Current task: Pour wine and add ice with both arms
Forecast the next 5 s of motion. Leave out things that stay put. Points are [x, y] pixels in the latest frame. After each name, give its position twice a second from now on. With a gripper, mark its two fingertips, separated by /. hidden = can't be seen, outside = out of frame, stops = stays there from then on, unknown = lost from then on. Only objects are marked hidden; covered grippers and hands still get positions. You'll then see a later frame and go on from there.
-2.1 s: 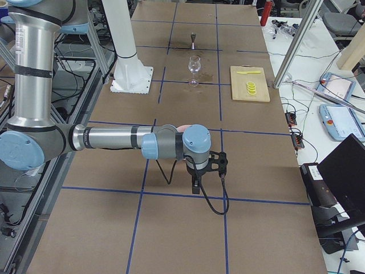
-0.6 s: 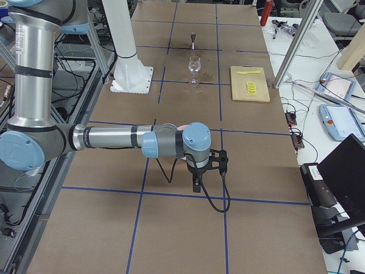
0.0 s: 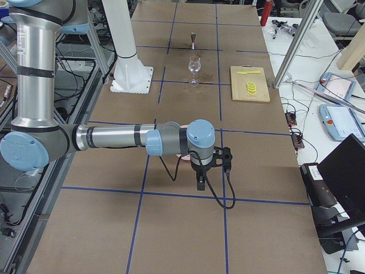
robot's left gripper: outside [195, 6]/[194, 10] [188, 15]/[188, 19] [182, 24]/[182, 29] [180, 27]/[180, 33] [184, 31]/[185, 37] [187, 36]/[188, 42] [189, 39]/[190, 45] [191, 37]/[191, 43] stops
robot's right gripper: [202, 166]/[202, 186] [203, 166]/[202, 186] [205, 162]/[203, 182] [210, 155]/[208, 175] [209, 142]/[206, 161] [202, 131]/[198, 149] [197, 128]/[194, 145] [195, 122]/[191, 139] [193, 117]/[189, 133] [192, 116]/[188, 132] [191, 115]/[187, 130]

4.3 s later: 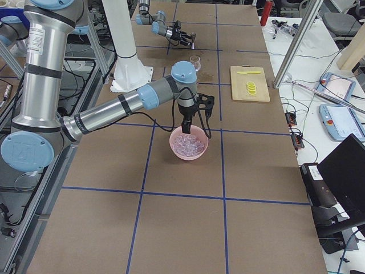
steel jigger: [193, 41] [193, 41] [193, 41] [193, 41] [193, 41] [193, 40] [194, 39] [196, 37] [202, 35] [205, 30] [209, 25]
robot's left gripper: [191, 38]/[192, 44] [192, 39]/[193, 44] [193, 39]/[194, 44] [194, 40]/[194, 43] [194, 40]/[195, 43] [195, 40]/[195, 42] [196, 40]/[196, 41] [198, 37]/[198, 39] [204, 35]/[204, 36] [208, 30]/[208, 31] [211, 25]/[211, 26]

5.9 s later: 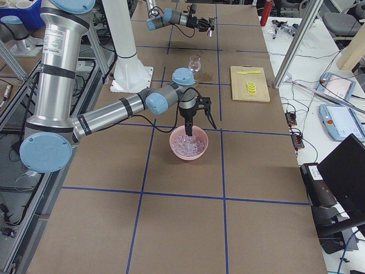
steel jigger: [211, 26] [210, 28] [209, 30] [200, 38] [197, 39] [194, 40] [193, 42] [193, 44] [194, 43] [196, 43] [197, 42]
robot's left gripper: [214, 27]/[214, 29] [213, 29]/[213, 31] [212, 32]/[211, 33] [204, 39]/[203, 41] [200, 41]/[199, 44] [199, 42]/[198, 45] [196, 46]/[195, 49] [197, 46]/[195, 49] [200, 44]/[199, 47] [201, 42]/[200, 45] [202, 41]/[201, 44]

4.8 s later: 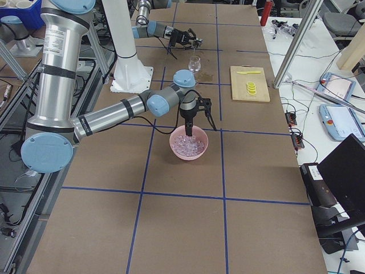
steel jigger: [197, 42] [197, 41] [198, 40] [199, 39] [199, 37] [200, 35] [202, 34] [204, 34] [205, 34] [204, 28] [204, 22]
robot's left gripper: [201, 42]/[200, 45] [202, 40]/[201, 43] [203, 38]/[202, 41] [202, 39]/[202, 42] [203, 37]/[202, 40] [204, 34]/[203, 37] [206, 35]/[205, 38] [207, 36]/[206, 38] [209, 34]/[208, 36] [209, 27]/[208, 29] [207, 22]/[206, 24]

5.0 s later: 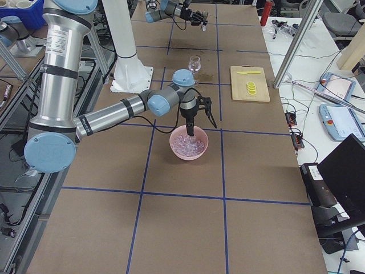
clear ice cube: [188, 148] [188, 148] [188, 148] [188, 148] [188, 148] [188, 148] [188, 148] [187, 147] [187, 147] [188, 144] [190, 136]
robot's right gripper: [192, 123]/[192, 137] [191, 131]/[191, 145] [189, 133]/[190, 146] [190, 133]/[191, 146] [190, 135]/[191, 148] [189, 138]/[190, 150] [189, 140]/[189, 149] [188, 142]/[188, 149] [188, 144]/[188, 148] [188, 141]/[188, 144] [191, 131]/[191, 134]

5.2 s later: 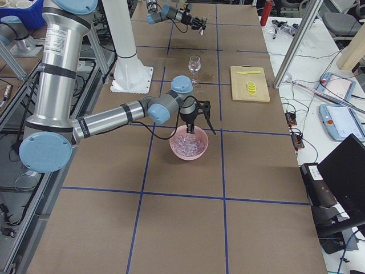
steel jigger: [202, 26] [200, 30] [198, 33] [195, 36] [193, 38] [193, 40] [193, 40] [193, 40] [193, 40] hidden hidden
clear ice cube: [190, 133] [193, 126] [195, 119] [197, 112] [200, 105] [203, 99] [204, 95] [206, 91] [207, 88] stops
robot's left gripper: [205, 27]/[205, 29] [202, 31]/[202, 32] [198, 35]/[198, 37] [196, 36]/[196, 38] [195, 38]/[195, 39] [195, 39]/[195, 41] [195, 39]/[195, 41] [195, 39]/[195, 42] [194, 37]/[193, 44] [193, 38]/[191, 45] [191, 36]/[189, 42]
robot's right gripper: [193, 128]/[193, 131] [195, 122]/[195, 125] [196, 113]/[196, 117] [199, 104]/[200, 108] [202, 99]/[203, 103] [205, 94]/[205, 98] [208, 88]/[208, 92] [209, 84]/[209, 87] [209, 83]/[209, 86] [210, 81]/[210, 84] [209, 79]/[210, 82]

